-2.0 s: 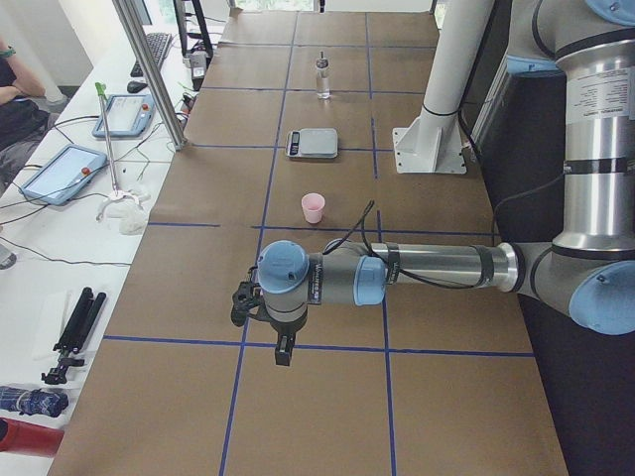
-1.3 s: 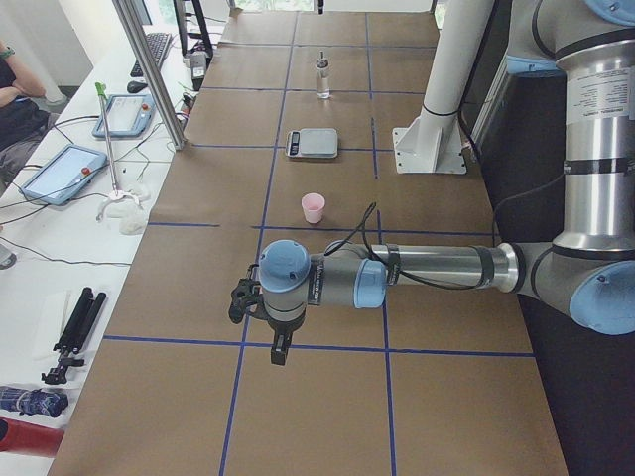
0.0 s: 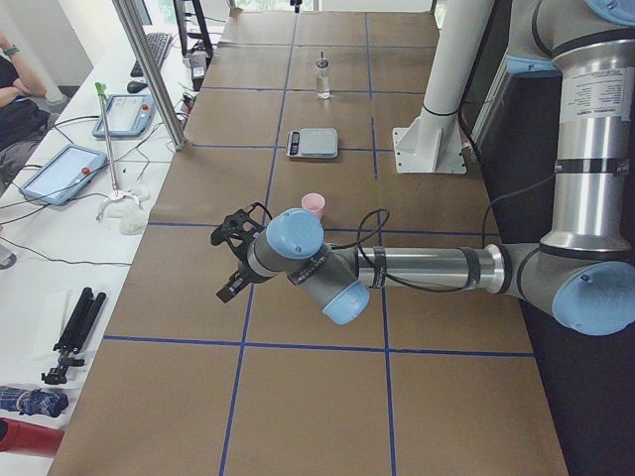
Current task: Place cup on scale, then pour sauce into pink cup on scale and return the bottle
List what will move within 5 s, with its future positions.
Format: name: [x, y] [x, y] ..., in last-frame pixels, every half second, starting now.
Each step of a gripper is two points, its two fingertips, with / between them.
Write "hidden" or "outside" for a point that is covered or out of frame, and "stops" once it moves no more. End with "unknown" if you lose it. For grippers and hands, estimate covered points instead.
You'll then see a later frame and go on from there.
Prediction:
pink cup: [313, 207] [313, 207] [313, 207] [313, 207] [313, 207] [312, 207] [311, 200] [311, 182] [312, 148] [312, 127] [311, 129]
robot's left gripper: [226, 292]/[252, 266] [253, 256]/[277, 232] [281, 221]/[294, 196] [294, 224]/[298, 204] [305, 221]/[308, 206] [308, 219]/[310, 206] [309, 214]/[309, 213] [308, 193]/[308, 192] [307, 149]/[307, 149] [312, 130]/[312, 129] [310, 132]/[310, 132]

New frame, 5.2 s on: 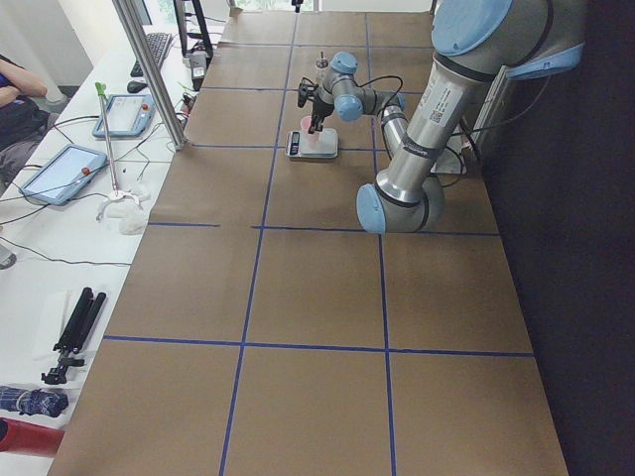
robot's left gripper: [310, 133]/[310, 133] [313, 133]/[313, 132] [313, 136]/[313, 128] [314, 129]/[317, 111] [300, 132]/[311, 116] [260, 190]/[278, 173] [234, 299]/[255, 271] [237, 324]/[259, 293] [251, 333]/[271, 301] [256, 336]/[274, 303] [256, 336]/[275, 303]
robot's right gripper: [295, 19]/[292, 12] [295, 19]/[292, 12] [296, 19]/[292, 12] [296, 18]/[292, 12] [298, 16]/[295, 12] [303, 24]/[302, 20] [314, 35]/[314, 32] [330, 44]/[331, 37] [337, 56]/[338, 47] [335, 74]/[336, 64] [326, 89]/[327, 79]

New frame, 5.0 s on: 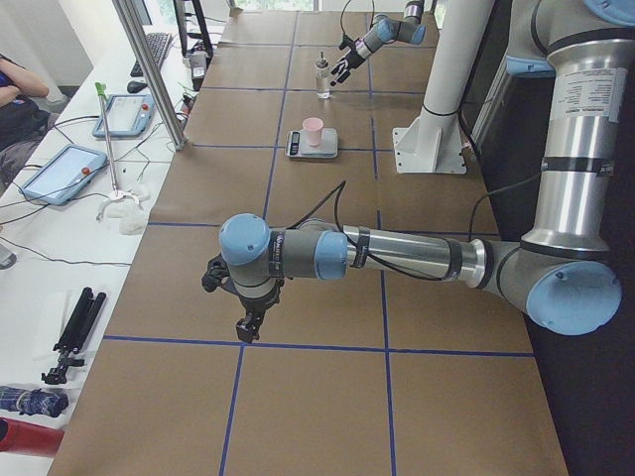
clear glass sauce bottle: [322, 78] [322, 78] [322, 78] [322, 78] [322, 78] [321, 77] [320, 77] [317, 74] [309, 67] [302, 66] [301, 71]
robot's left gripper: [256, 336]/[275, 303] [256, 336]/[275, 303] [256, 335]/[275, 303] [255, 335]/[274, 302] [255, 335]/[274, 302] [255, 335]/[274, 302] [255, 335]/[274, 302] [255, 335]/[274, 302] [257, 337]/[276, 304] [272, 342]/[283, 306] [266, 337]/[278, 302]
robot's right gripper: [326, 90]/[327, 80] [324, 94]/[325, 83] [321, 94]/[322, 83] [317, 90]/[318, 79] [315, 88]/[316, 77] [313, 89]/[315, 78] [312, 89]/[314, 79] [309, 85]/[309, 77] [302, 78]/[301, 68] [295, 75]/[292, 65] [291, 81]/[288, 69]

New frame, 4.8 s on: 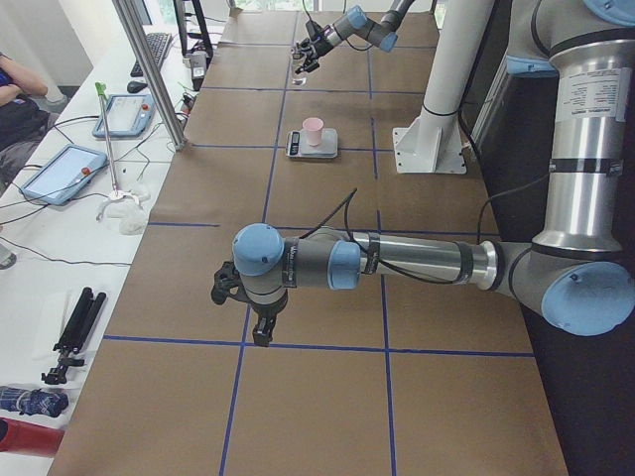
clear glass sauce bottle: [299, 65] [303, 76] [305, 85] [303, 89] [302, 93] [300, 94] [298, 91] [297, 89] stops
robot's right gripper: [292, 76]/[289, 65] [293, 90]/[290, 76] [298, 99]/[296, 83] [300, 100]/[297, 84] [295, 104]/[293, 88] [291, 106]/[290, 91] [289, 102]/[289, 87] [287, 98]/[287, 84] [286, 95]/[287, 81] stops

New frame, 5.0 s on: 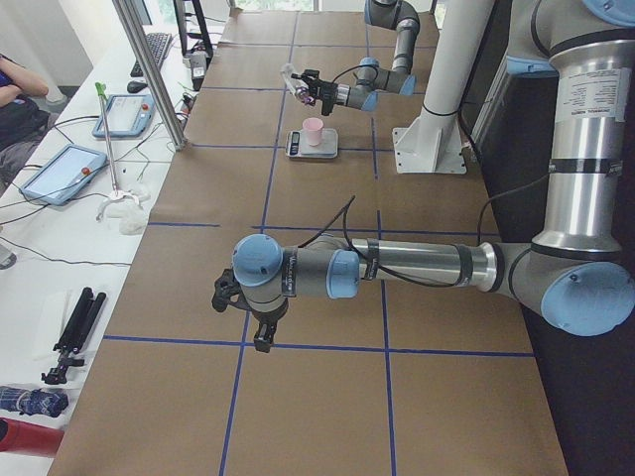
clear glass sauce bottle: [297, 85] [297, 85] [297, 85] [297, 85] [299, 88] [301, 91] [309, 89] [318, 86] [322, 83] stops
robot's left gripper: [270, 342]/[281, 307] [270, 341]/[281, 305] [270, 340]/[281, 305] [270, 340]/[281, 305] [270, 340]/[281, 304] [269, 339]/[280, 303] [268, 335]/[280, 300] [267, 331]/[279, 296] [267, 330]/[279, 295] stops
robot's right gripper: [286, 93]/[288, 79] [286, 91]/[288, 78] [286, 91]/[288, 77] [286, 91]/[288, 77] [286, 91]/[288, 77] [290, 96]/[292, 82] [298, 104]/[297, 89] [309, 100]/[305, 84] [318, 94]/[315, 82] [316, 86]/[313, 78] [312, 86]/[310, 79]

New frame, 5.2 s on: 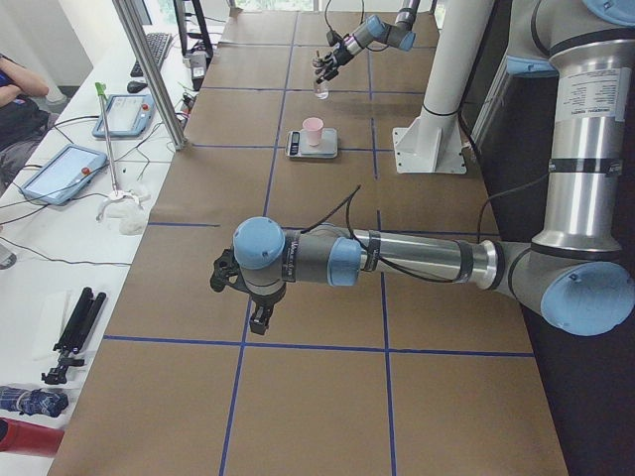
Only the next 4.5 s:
robot's right gripper: [312, 88]/[310, 80] [311, 84]/[311, 76] [312, 85]/[311, 77] [311, 86]/[311, 78] [311, 87]/[311, 79] [312, 88]/[311, 78] [314, 91]/[313, 80] [324, 100]/[322, 89] [334, 96]/[330, 85] [334, 85]/[328, 73]

